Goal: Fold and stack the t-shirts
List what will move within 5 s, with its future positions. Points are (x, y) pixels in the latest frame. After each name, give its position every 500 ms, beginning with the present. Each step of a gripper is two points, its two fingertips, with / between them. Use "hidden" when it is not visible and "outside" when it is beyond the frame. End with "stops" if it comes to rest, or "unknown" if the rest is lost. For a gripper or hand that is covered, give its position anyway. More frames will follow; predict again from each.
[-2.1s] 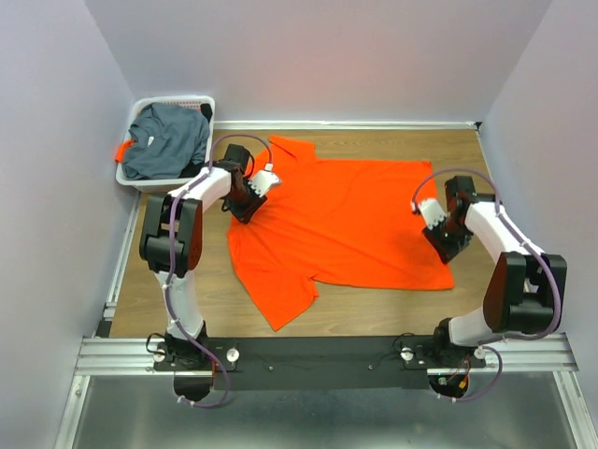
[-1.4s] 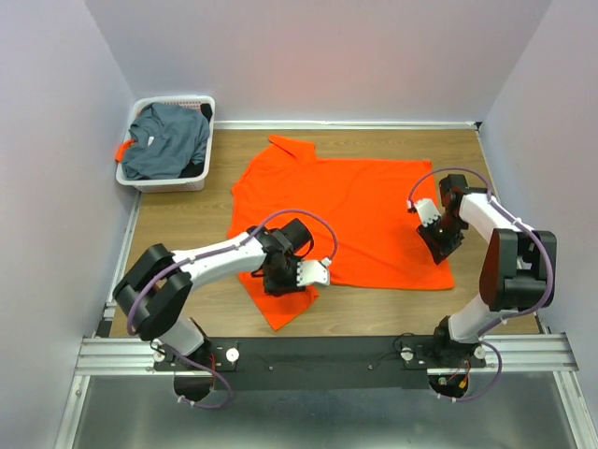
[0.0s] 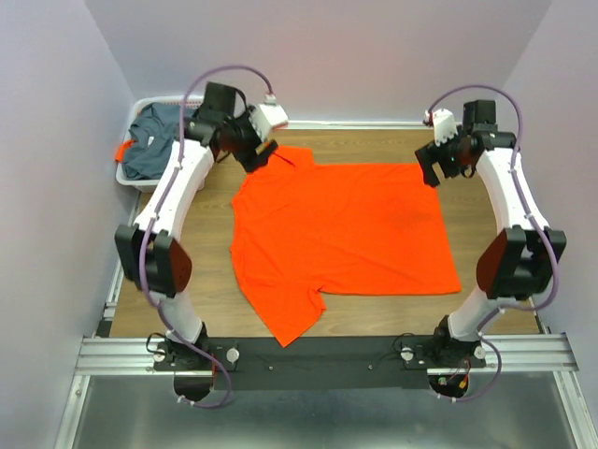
robot's left gripper: (254, 143)/(267, 165) (247, 110)/(265, 121) (251, 127)/(265, 134) (255, 145)/(266, 150) (256, 151)/(266, 156) (256, 154)/(267, 159) (260, 156)/(267, 158) (265, 156)/(269, 158) (266, 155)/(266, 155) (264, 135)/(264, 135) (262, 140)/(262, 140)
robot's right gripper: (425, 180)/(451, 166) (417, 141)/(443, 133) (419, 153)/(444, 145) (424, 165)/(441, 160) (421, 165)/(432, 162) (423, 164)/(423, 164) (423, 164)/(423, 164) (423, 164)/(423, 164) (423, 164)/(423, 164) (430, 162)/(430, 162) (432, 158)/(432, 158)

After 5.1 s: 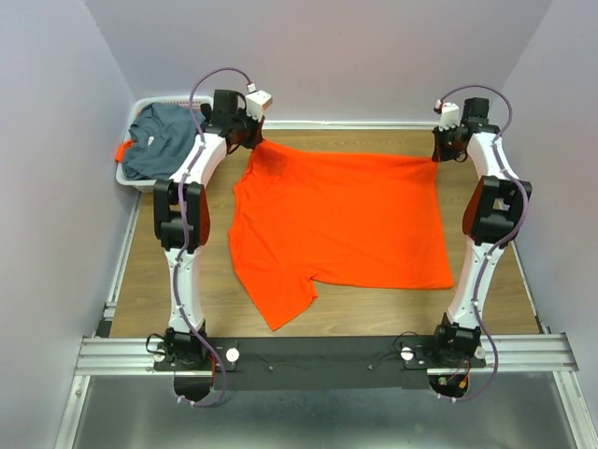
orange t-shirt: (334, 226) (334, 231) (334, 239) stops
robot's left gripper: (260, 139)/(260, 139) (255, 155)/(255, 155) (254, 189)/(254, 189) (256, 187)/(256, 187) (255, 198)/(255, 198) (255, 204)/(255, 204) (253, 201)/(258, 204) (257, 163)/(263, 166) (257, 171)/(264, 175) (253, 172)/(262, 176) (258, 177)/(258, 177)
robot's right gripper: (433, 159)/(433, 159) (434, 166)/(434, 166) (433, 179)/(433, 179) (434, 179)/(434, 179) (434, 189)/(434, 189) (433, 197)/(433, 197) (428, 199)/(440, 193) (429, 183)/(443, 178) stops

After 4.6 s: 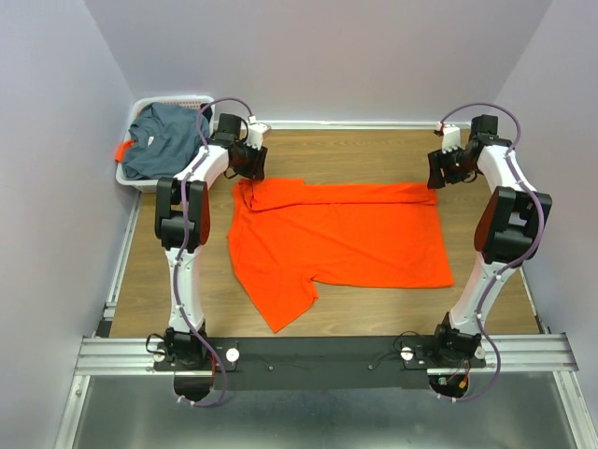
orange t-shirt: (334, 242) (334, 242) (334, 242) (334, 243) (334, 244) (334, 244) (334, 245) (335, 245) (334, 244) (334, 232) (335, 224)
robot's left gripper: (253, 174)/(262, 177) (259, 178)/(259, 178) (259, 180)/(259, 180) (269, 198)/(269, 198) (267, 232)/(267, 232) (268, 234)/(269, 240) (280, 192)/(283, 195) (300, 220)/(301, 224) (265, 206)/(269, 210) (249, 201)/(253, 204) (246, 180)/(255, 188)
robot's right gripper: (428, 187)/(442, 181) (428, 187)/(442, 181) (428, 186)/(441, 182) (428, 186)/(441, 182) (429, 187)/(441, 182) (429, 188)/(440, 184) (432, 189)/(439, 186) (432, 191)/(438, 189) (428, 201)/(435, 198) (430, 197)/(436, 195) (424, 189)/(442, 181)

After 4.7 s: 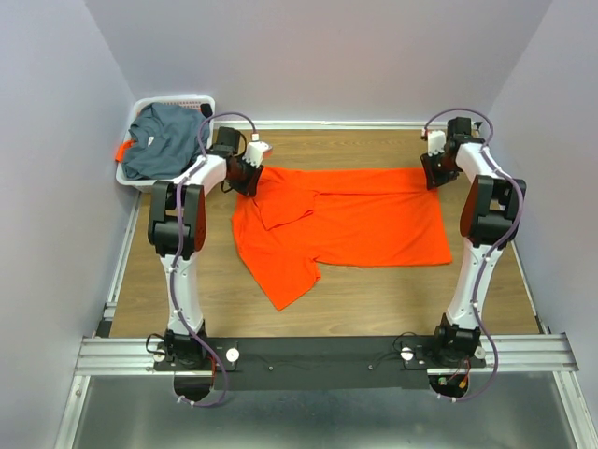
orange t-shirt: (335, 224) (335, 224) (335, 224) (335, 224) (335, 224) (334, 224) (333, 225) (335, 217) (335, 211) stops
robot's left gripper: (250, 191)/(254, 194) (241, 185)/(248, 196) (255, 258)/(257, 272) (256, 255)/(258, 268) (256, 258)/(257, 269) (255, 262)/(256, 265) (250, 264)/(250, 264) (251, 241)/(251, 241) (250, 222)/(250, 222) (252, 219)/(252, 219) (236, 205)/(240, 213)
robot's right gripper: (427, 188)/(435, 186) (434, 190)/(451, 178) (432, 259)/(441, 247) (435, 264)/(441, 255) (439, 262)/(440, 260) (440, 260)/(440, 260) (445, 251)/(445, 251) (451, 233)/(451, 233) (446, 217)/(446, 217) (442, 210)/(442, 210) (445, 210)/(455, 199)

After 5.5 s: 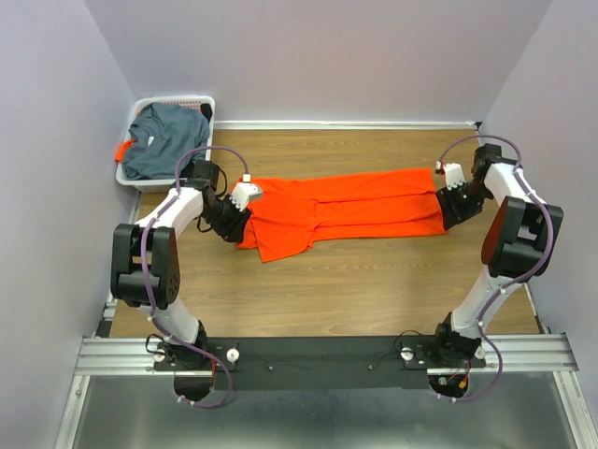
orange t-shirt: (335, 209) (335, 209) (335, 216) (336, 220) (337, 221) stops
robot's left gripper: (237, 233)/(243, 240) (241, 239)/(243, 240) (240, 242)/(240, 242) (232, 232)/(236, 239) (263, 266)/(264, 275) (265, 267)/(265, 267) (277, 217)/(277, 217) (264, 191)/(264, 191) (268, 187)/(268, 187) (267, 191)/(271, 197) (264, 224)/(268, 228)
robot's right gripper: (445, 228)/(456, 223) (442, 234)/(445, 233) (444, 245)/(444, 245) (451, 234)/(459, 231) (449, 226)/(453, 224) (449, 222)/(453, 220) (448, 220)/(452, 218) (449, 219)/(451, 218) (447, 220)/(449, 219) (443, 217)/(445, 216) (406, 202)/(408, 201)

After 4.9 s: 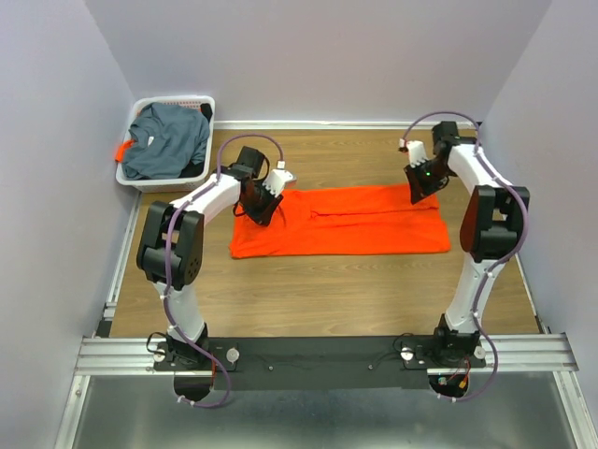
orange t-shirt: (340, 221) (342, 211) (345, 206) (346, 210) (337, 223) (326, 215) (316, 211) (312, 211) (312, 211) (312, 211) (305, 215)
robot's left gripper: (265, 219)/(269, 224) (262, 214)/(266, 217) (268, 140)/(274, 145) (283, 186)/(287, 188) (284, 190)/(287, 192) (289, 172)/(292, 173) (272, 162)/(283, 170) (255, 179)/(274, 199) (288, 200)/(299, 227) (289, 236)/(294, 260) (277, 239)/(282, 265)
robot's right gripper: (413, 202)/(415, 201) (412, 211)/(413, 211) (396, 222)/(396, 222) (396, 234)/(396, 234) (362, 268)/(362, 268) (363, 263)/(363, 263) (347, 276)/(347, 276) (330, 261)/(335, 253) (336, 242)/(347, 219) (344, 265)/(352, 249) (329, 276)/(339, 261)

